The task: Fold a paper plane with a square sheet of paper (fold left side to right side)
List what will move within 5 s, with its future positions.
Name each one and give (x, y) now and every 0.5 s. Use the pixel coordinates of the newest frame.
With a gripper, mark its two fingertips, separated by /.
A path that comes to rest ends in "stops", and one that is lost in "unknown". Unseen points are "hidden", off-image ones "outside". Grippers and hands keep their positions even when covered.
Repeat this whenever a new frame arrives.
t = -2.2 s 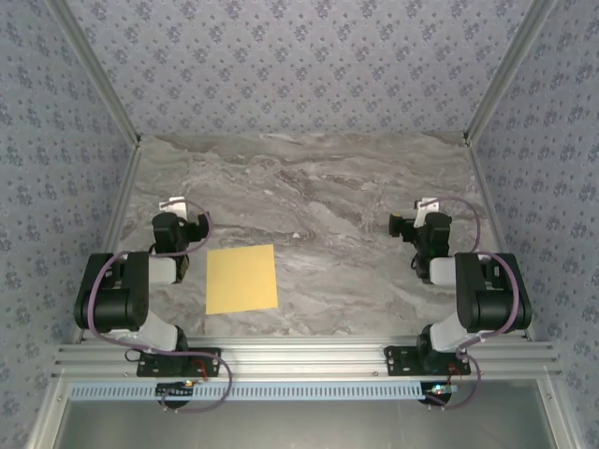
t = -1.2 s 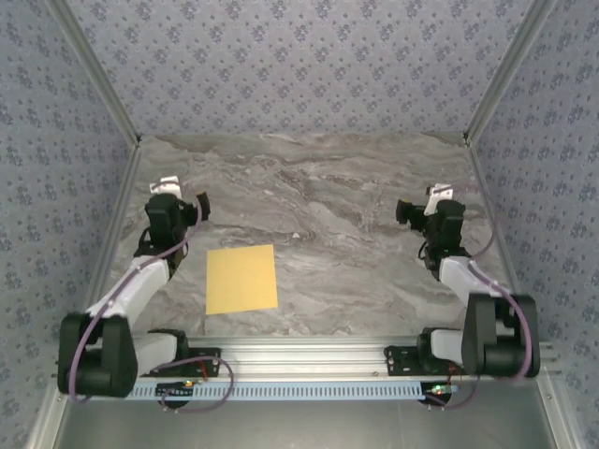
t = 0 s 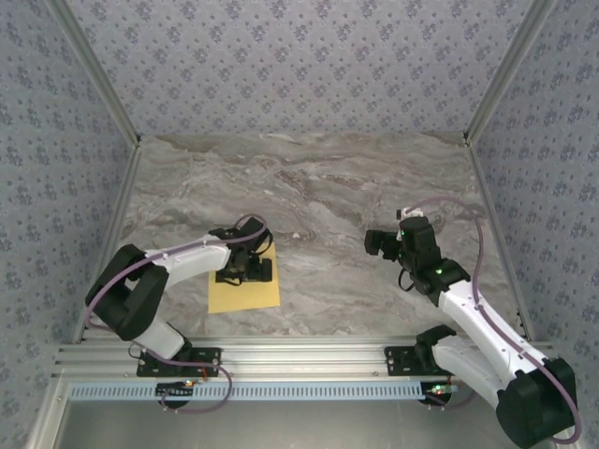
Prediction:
yellow paper sheet: (243, 277) (262, 255) (270, 248) (278, 240) (285, 233) (285, 233) (284, 230) (287, 222) (290, 214) (292, 208) (294, 206)
robot's left gripper: (231, 277)/(263, 276) (249, 256)/(280, 256) (274, 231)/(304, 230) (261, 244)/(288, 236) (262, 251)/(288, 242) (262, 250)/(285, 243) (264, 249)/(283, 243) (240, 233)/(257, 222) (236, 207)/(249, 200) (258, 196)/(265, 201) (266, 207)/(266, 207)
robot's right gripper: (371, 234)/(405, 237) (371, 235)/(405, 238) (369, 239)/(402, 241) (318, 207)/(348, 208) (295, 210)/(323, 208) (289, 219)/(316, 215) (284, 227)/(301, 224) (289, 221)/(296, 220) (312, 196)/(315, 195) (304, 205)/(305, 204) (315, 208)/(323, 205)

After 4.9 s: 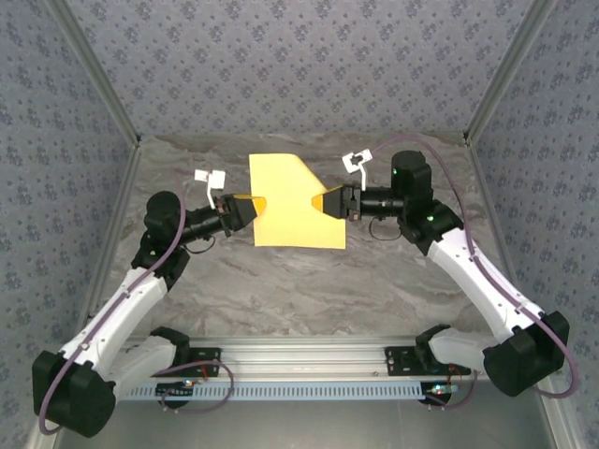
yellow paper sheet: (294, 204) (294, 219) (294, 237) (294, 251) (299, 250) (303, 249) (307, 248) stops
robot's left gripper: (264, 200)/(265, 201) (270, 237)/(270, 237) (268, 246)/(268, 246) (277, 239)/(288, 233) (297, 240)/(308, 235) (302, 239)/(306, 237) (288, 239)/(301, 235) (290, 246)/(305, 243) stops
robot's right gripper: (311, 203)/(315, 201) (333, 226)/(350, 224) (320, 251)/(324, 251) (316, 251)/(320, 251) (321, 242)/(330, 244) (306, 233)/(312, 236) (313, 235)/(314, 235) (319, 240)/(320, 241) (321, 234)/(332, 237) (338, 241)/(351, 243) (338, 241)/(352, 243)

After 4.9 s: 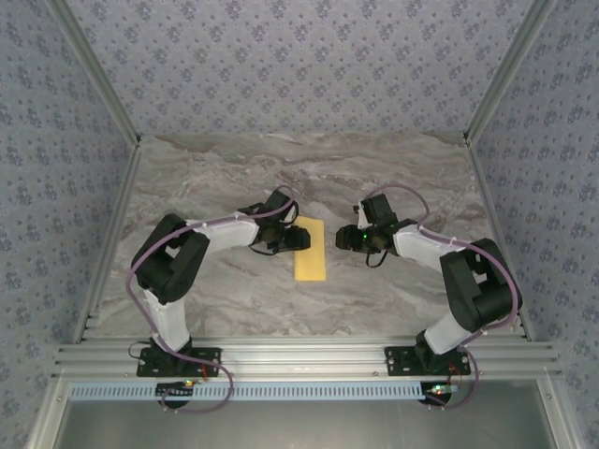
robot's left gripper: (292, 248)/(306, 246) (292, 248)/(306, 246) (292, 248)/(306, 246) (292, 248)/(306, 246) (292, 248)/(306, 246) (291, 247)/(307, 246) (298, 236)/(307, 236) (302, 248)/(308, 247) (293, 251)/(297, 251) (296, 245)/(300, 244) (301, 248)/(305, 247)
robot's right gripper: (338, 242)/(351, 244) (338, 241)/(352, 243) (333, 243)/(341, 244) (321, 249)/(323, 249) stops

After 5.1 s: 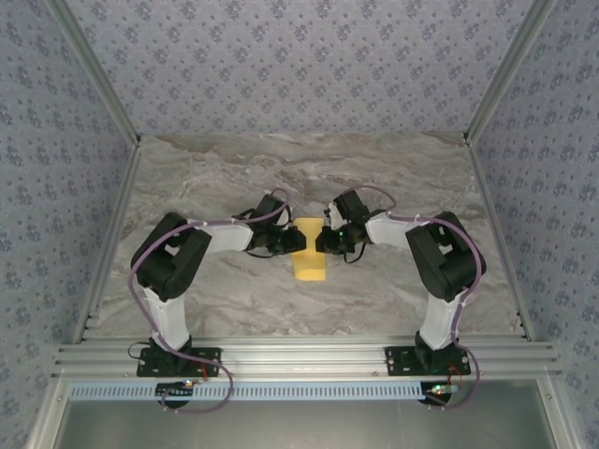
robot's left gripper: (301, 248)/(304, 247) (301, 248)/(304, 247) (300, 249)/(306, 248) (300, 249)/(306, 248) (302, 257)/(306, 256) (296, 278)/(300, 278) (291, 277)/(296, 277) (303, 255)/(307, 254) stops
robot's right gripper: (316, 250)/(318, 250) (309, 225)/(310, 225) (308, 232)/(309, 232) (308, 232)/(309, 232) (307, 232)/(309, 232) (307, 233)/(308, 234) (307, 233)/(308, 234) (307, 233)/(308, 234) (309, 228)/(311, 229) (321, 256)/(323, 257) (322, 271)/(324, 271)

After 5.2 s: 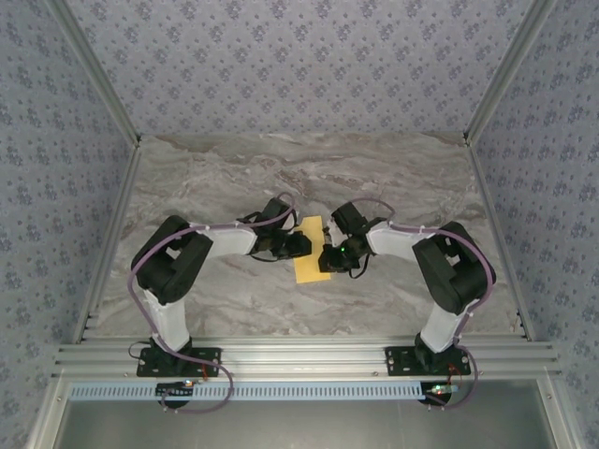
robot's left gripper: (306, 253)/(310, 252) (303, 245)/(306, 244) (295, 228)/(299, 227) (290, 219)/(295, 217) (293, 216)/(299, 215) (296, 239)/(302, 237) (296, 239)/(302, 238) (297, 239)/(302, 238) (290, 232)/(302, 229) (292, 257)/(309, 264) (306, 263)/(328, 274)
robot's right gripper: (322, 271)/(324, 271) (322, 271)/(324, 271) (322, 271)/(324, 271) (319, 270)/(322, 270) (324, 246)/(338, 248) (328, 253)/(344, 256) (323, 260)/(336, 264) (314, 260)/(327, 264) (313, 250)/(324, 254) (311, 233)/(320, 238) (308, 228)/(316, 233)

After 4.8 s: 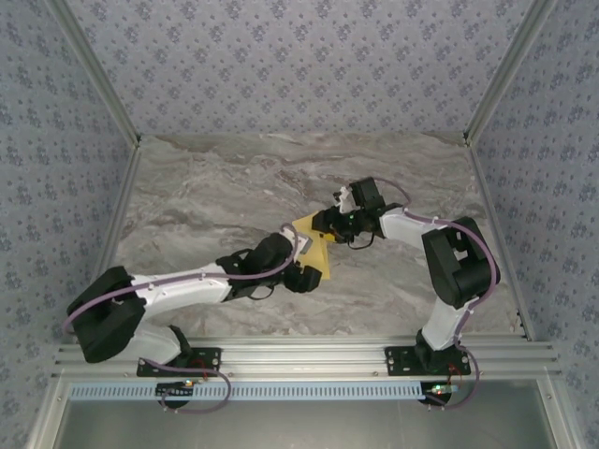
robot's left gripper: (299, 265)/(318, 274) (311, 262)/(333, 275) (305, 261)/(325, 272) (312, 262)/(319, 267) (316, 264)/(316, 264) (313, 262)/(313, 262) (303, 260)/(303, 260) (308, 257)/(308, 257) (300, 256)/(300, 256) (296, 256)/(296, 256) (295, 255)/(295, 255)
robot's right gripper: (309, 229)/(318, 235) (307, 226)/(315, 232) (307, 227)/(315, 233) (308, 230)/(316, 236) (307, 230)/(316, 236) (312, 214)/(324, 223) (330, 236)/(340, 240) (325, 256)/(334, 258) (324, 266)/(332, 268) stops

